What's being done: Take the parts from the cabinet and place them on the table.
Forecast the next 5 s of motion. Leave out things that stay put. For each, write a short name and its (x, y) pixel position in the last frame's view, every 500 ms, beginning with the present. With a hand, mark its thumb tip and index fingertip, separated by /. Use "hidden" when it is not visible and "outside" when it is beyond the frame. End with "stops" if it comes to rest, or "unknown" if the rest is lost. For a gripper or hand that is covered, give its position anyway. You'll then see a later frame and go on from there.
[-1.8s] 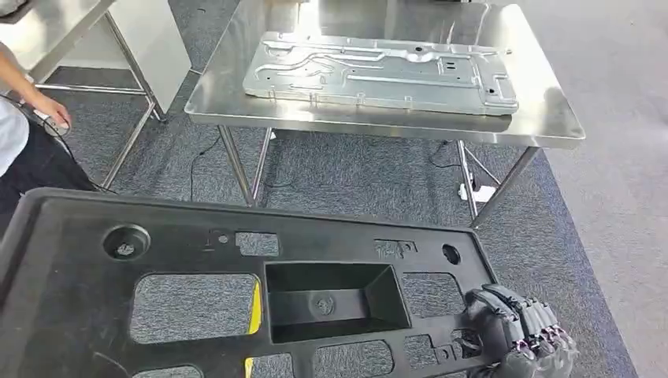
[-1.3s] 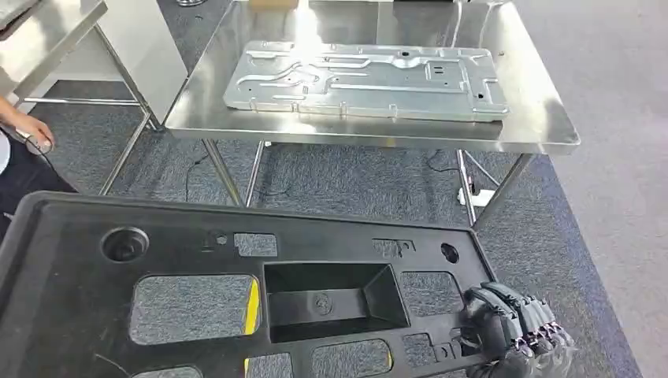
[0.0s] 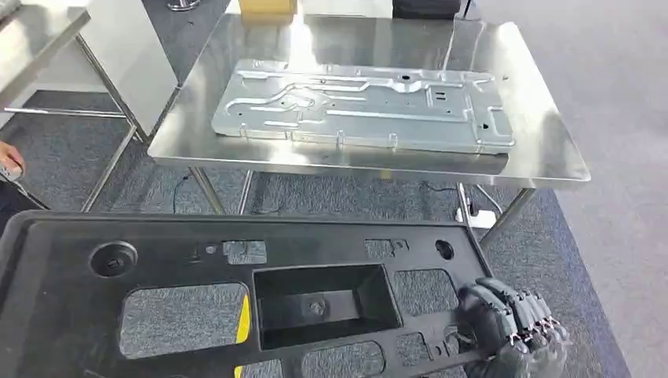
black plastic license plate bracket: (257, 316) (254, 318) (251, 320) (249, 321) (246, 320) (253, 296) (288, 245) (311, 221) (331, 216) (361, 210) (374, 192)
right robot hand: (457, 330)/(462, 294) (455, 327)/(460, 291) (454, 325)/(458, 288) (452, 323)/(457, 287) (451, 318)/(455, 282) (453, 292)/(457, 256) (464, 255)/(466, 223) (470, 238)/(471, 210) (471, 234)/(474, 205) (472, 230)/(477, 197) (473, 218)/(479, 189)

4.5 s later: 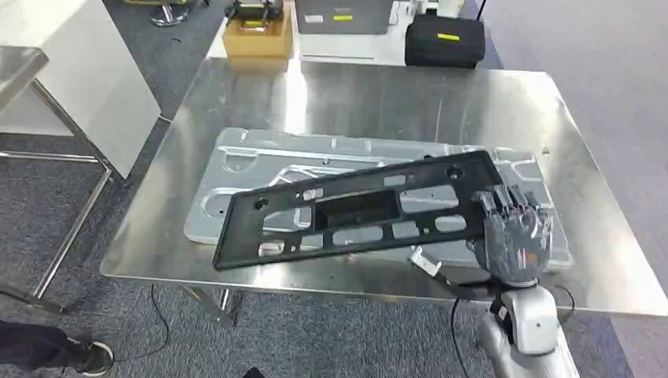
black plastic license plate bracket: (361, 210) (374, 192) (386, 176) (385, 181) (387, 184) (390, 188) (388, 190) (380, 188) (381, 183) (375, 173) (377, 157)
right robot hand: (472, 230)/(477, 197) (473, 218)/(479, 189) (470, 216)/(477, 191) (462, 230)/(469, 200) (459, 268)/(483, 217) (455, 305)/(498, 234) (462, 337)/(528, 252) (499, 344)/(583, 270) (504, 340)/(586, 280) (484, 323)/(584, 280) (489, 329)/(582, 279)

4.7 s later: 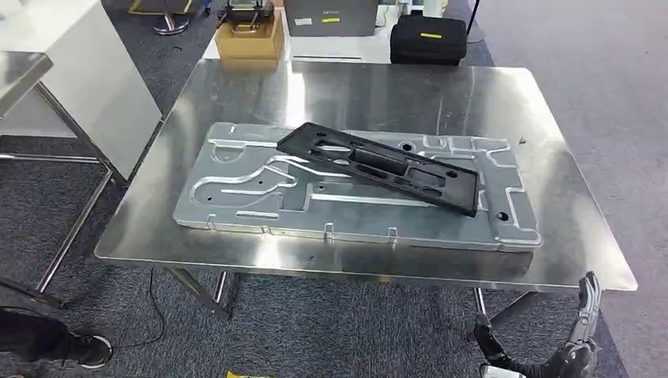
black plastic license plate bracket: (379, 168) (376, 149) (377, 134) (376, 116) (375, 98) (374, 80) (377, 70) (372, 50) (368, 38) (373, 28) (373, 24)
right robot hand: (481, 321)/(582, 280) (495, 334)/(581, 278) (524, 355)/(581, 282) (519, 351)/(578, 279) (515, 347)/(575, 276) (510, 344)/(572, 274) (507, 342)/(570, 273) stops
human hand on the left: outside outside outside outside outside (19, 163)/(29, 161) (38, 143)/(49, 141) (47, 126)/(56, 124) (57, 109)/(68, 109) (71, 94)/(80, 94) (79, 87)/(88, 87)

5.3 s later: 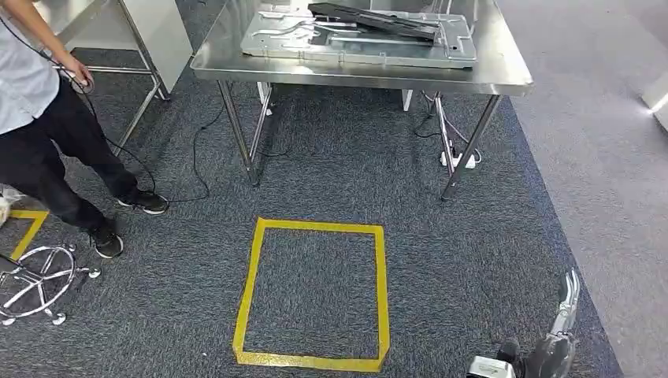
black plastic license plate bracket: (373, 21) (369, 17) (366, 12) (351, 9) (336, 8) (318, 9) (299, 10) (276, 10) (234, 14) (187, 22) (121, 41)
right robot hand: (509, 343)/(568, 275) (517, 359)/(572, 295) (526, 375)/(576, 315) (531, 376)/(577, 345) outside outside outside outside outside outside outside
human hand on the left: (85, 84)/(92, 82) (81, 83)/(89, 82) (78, 82)/(85, 81) (68, 88)/(76, 86) (53, 93)/(60, 91) (33, 100)/(41, 98) (12, 110)/(19, 107) outside outside outside outside

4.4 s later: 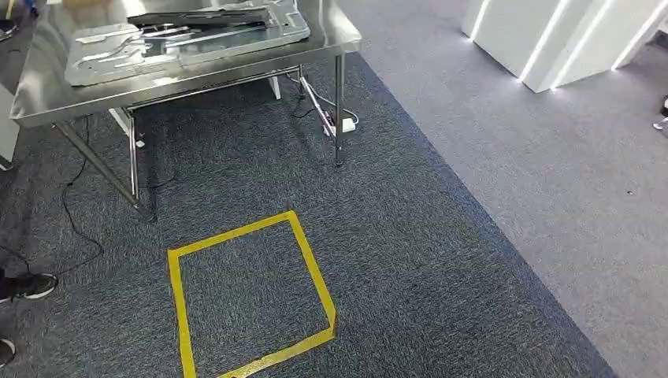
black plastic license plate bracket: (200, 18) (134, 37) (68, 57) (15, 72) hidden hidden hidden hidden hidden hidden hidden

